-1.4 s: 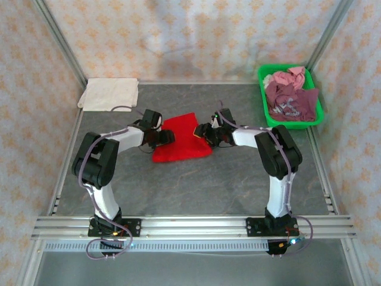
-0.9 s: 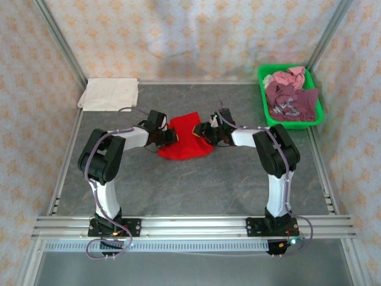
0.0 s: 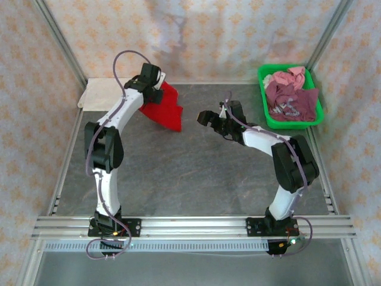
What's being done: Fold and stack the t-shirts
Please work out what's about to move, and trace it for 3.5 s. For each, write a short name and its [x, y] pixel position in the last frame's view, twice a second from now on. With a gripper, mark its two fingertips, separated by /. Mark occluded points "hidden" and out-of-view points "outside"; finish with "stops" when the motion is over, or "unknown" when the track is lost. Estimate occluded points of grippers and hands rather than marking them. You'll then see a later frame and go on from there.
red folded t-shirt: [163, 107] [139, 89] [128, 76] [116, 86] [111, 91] stops
robot's left gripper: [153, 95]/[155, 95] [126, 76]/[128, 77] [119, 67]/[120, 68] [97, 79]/[103, 80] [66, 58]/[90, 56] [102, 106]/[125, 102] [105, 135]/[127, 132] [110, 135]/[131, 132]
robot's right gripper: [199, 118]/[212, 125] [198, 121]/[211, 128] [200, 129]/[213, 137] [201, 130]/[214, 138] [202, 122]/[216, 130] [238, 107]/[260, 112] [263, 127]/[285, 135] [268, 133]/[288, 141]

